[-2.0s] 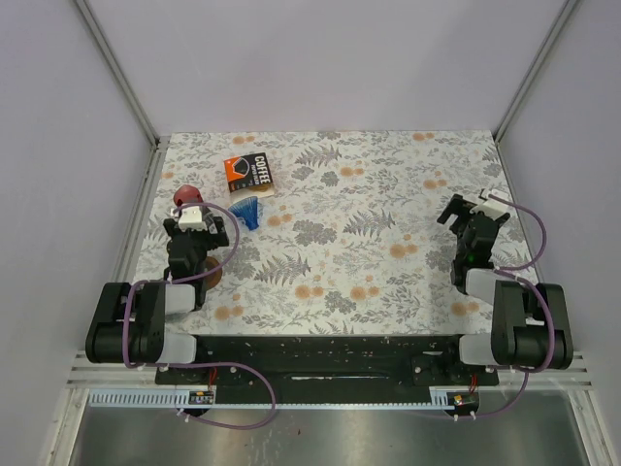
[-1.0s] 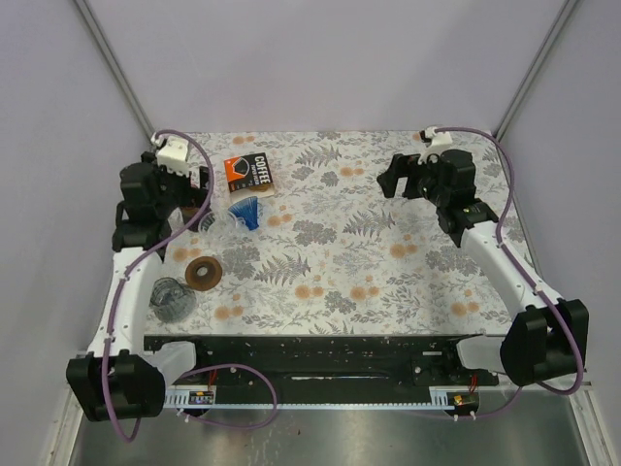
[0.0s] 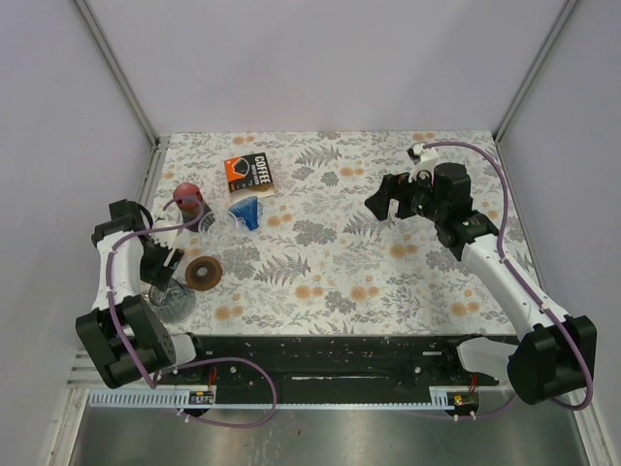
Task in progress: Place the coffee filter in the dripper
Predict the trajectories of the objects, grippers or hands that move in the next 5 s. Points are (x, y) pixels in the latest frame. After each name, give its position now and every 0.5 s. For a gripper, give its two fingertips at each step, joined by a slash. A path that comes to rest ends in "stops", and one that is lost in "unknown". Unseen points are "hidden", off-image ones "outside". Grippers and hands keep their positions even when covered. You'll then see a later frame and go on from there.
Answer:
glass coffee server: (171, 299) (202, 282) (242, 262) (287, 246) (315, 243) (321, 242) stops
robot's left gripper: (139, 280)/(164, 290) (155, 289)/(156, 289) (167, 257)/(168, 258) (280, 233)/(281, 234) (307, 229)/(308, 230) (307, 224)/(322, 241) (244, 193)/(265, 216) (179, 260)/(194, 264) (187, 259)/(200, 262) (194, 264)/(198, 265) (190, 268)/(190, 268)
robot's right gripper: (366, 202)/(392, 194) (365, 207)/(391, 200) (364, 203)/(390, 197) (386, 196)/(418, 193) (402, 193)/(435, 191) (403, 194)/(437, 191) (399, 197)/(432, 193) stops

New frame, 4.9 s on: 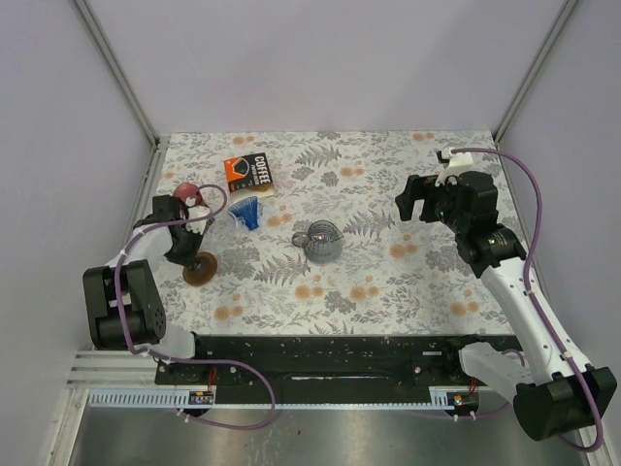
wooden ring holder: (200, 268) (194, 259) (198, 239) (203, 234) (222, 225) (264, 199) (274, 180) (281, 182) (295, 195) (306, 207) (312, 211)
robot's left gripper: (193, 266)/(193, 266) (185, 262)/(186, 262) (189, 237)/(189, 237) (195, 229)/(195, 229) (189, 221)/(203, 224) (209, 174)/(234, 179) (257, 181)/(269, 179) (268, 179)/(270, 177) (284, 192)/(286, 192) (299, 202)/(301, 202) (303, 205)/(305, 205)
robot's right gripper: (397, 198)/(430, 194) (354, 210)/(383, 204) (232, 227)/(253, 214) (202, 221)/(217, 216) (215, 223)/(217, 222) (276, 203)/(276, 200) (278, 186)/(278, 185) (278, 199)/(282, 180) (312, 188)/(335, 158) (316, 215)/(336, 200) (319, 205)/(325, 201)

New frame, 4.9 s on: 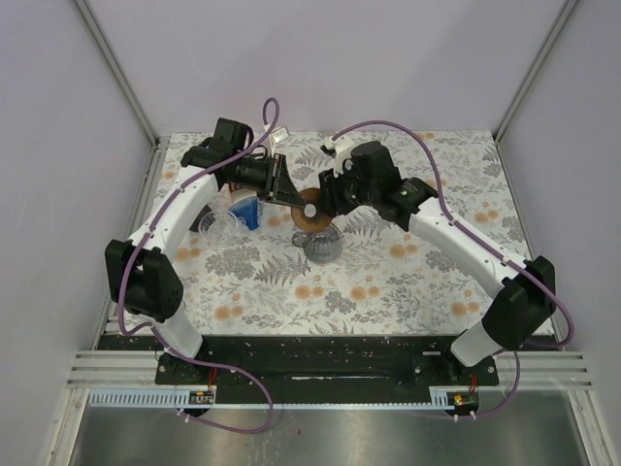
wooden ring holder: (310, 210) (320, 223) (324, 230) stops
blue cone dripper: (246, 212) (246, 212) (246, 212) (246, 212) (246, 212) (246, 212) (241, 216) (264, 206) (283, 208) (289, 212) (298, 208)
robot's left gripper: (303, 205)/(305, 205) (277, 201)/(293, 202) (245, 195)/(264, 197) (244, 196)/(263, 199) (232, 177)/(252, 185) (242, 197)/(256, 205) (251, 208)/(251, 208) (275, 196)/(275, 196) (290, 220)/(290, 220) (292, 220)/(292, 221) (293, 206)/(295, 228)
robot's right gripper: (317, 205)/(326, 200) (328, 213)/(336, 208) (328, 224)/(336, 219) (326, 228)/(339, 219) (326, 219)/(342, 207) (359, 209)/(378, 200) (359, 211)/(378, 202) (360, 177)/(388, 173) (293, 195)/(310, 191) (287, 204)/(294, 203) (292, 208)/(292, 208)

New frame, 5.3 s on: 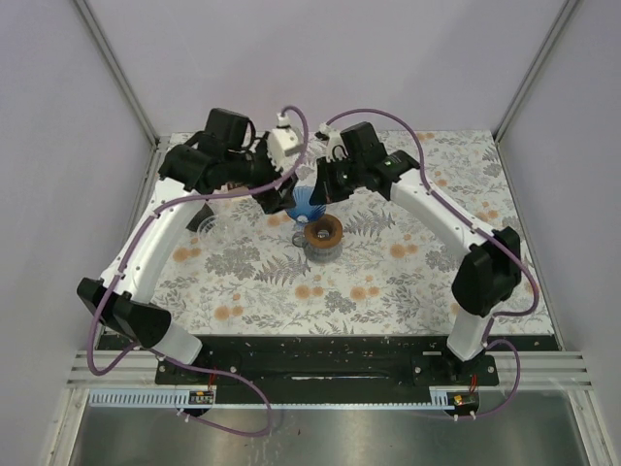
blue cone dripper: (305, 204) (312, 208) (316, 216) (320, 220) stops
robot's left gripper: (282, 179)/(296, 205) (287, 192)/(304, 198) (300, 211)/(307, 213) (306, 219)/(306, 219) (309, 218)/(309, 218) (312, 218)/(312, 218) (313, 214)/(313, 214) (307, 221)/(319, 224) (300, 212)/(317, 218) (256, 165)/(278, 177) (232, 177)/(245, 197)
robot's right gripper: (311, 202)/(311, 202) (326, 206)/(326, 206) (328, 211)/(328, 211) (329, 218)/(329, 218) (331, 216)/(331, 216) (333, 217)/(333, 217) (333, 216)/(333, 216) (327, 216)/(336, 214) (325, 212)/(339, 207) (328, 202)/(348, 192) (337, 205)/(357, 193)

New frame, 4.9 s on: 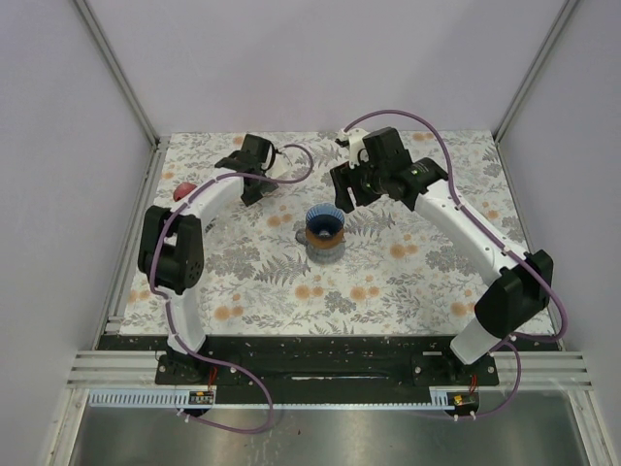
orange and black coffee filter box: (249, 175) (249, 175) (245, 169) (254, 162) (275, 170) (280, 173) (281, 175) stops
brown paper coffee filter: hidden hidden hidden hidden (270, 174) (276, 175) (278, 178) (280, 180) stops
robot's left gripper: (232, 176)/(245, 196) (236, 171)/(244, 187) (239, 176)/(239, 176) (238, 165)/(238, 165) (257, 177)/(257, 177) (265, 185)/(265, 185) (268, 188)/(268, 188) (271, 188)/(271, 188) stops
robot's right gripper: (336, 204)/(357, 192) (338, 207)/(358, 195) (340, 206)/(360, 193) (333, 174)/(353, 165) (289, 174)/(310, 167) (282, 178)/(301, 172) (271, 190)/(278, 185) (274, 182)/(280, 177) (279, 180)/(287, 174) (286, 178)/(286, 178) (283, 175)/(286, 173)

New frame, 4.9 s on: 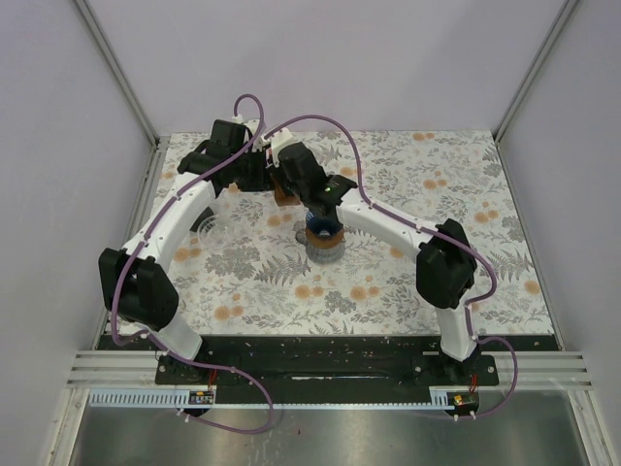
orange and black coffee filter box: (284, 177) (285, 177) (285, 176) (275, 173) (275, 175) (276, 175) (276, 176) (271, 174) (256, 169) hidden (280, 201)
brown paper coffee filter: (283, 182) (284, 182) (281, 179) (271, 175) (272, 178) (273, 179) (273, 179) (280, 176) (315, 166) (330, 174) (335, 175)
robot's left gripper: (274, 187)/(274, 187) (275, 188)/(275, 188) (271, 187)/(271, 187) (259, 185)/(259, 185) (262, 185)/(262, 185) (264, 185)/(264, 185) (264, 185)/(264, 185) (258, 183)/(258, 183) (240, 180)/(240, 180) (251, 191)/(251, 191) (249, 183)/(267, 201)
robot's right gripper: (283, 175)/(287, 173) (284, 174)/(284, 174) (285, 176)/(285, 176) (289, 175)/(289, 175) (267, 188)/(275, 182) (266, 186)/(275, 179) (276, 182)/(276, 182) (278, 179)/(278, 179) (322, 162)/(322, 162) (335, 169)/(335, 169) (342, 169)/(342, 169)

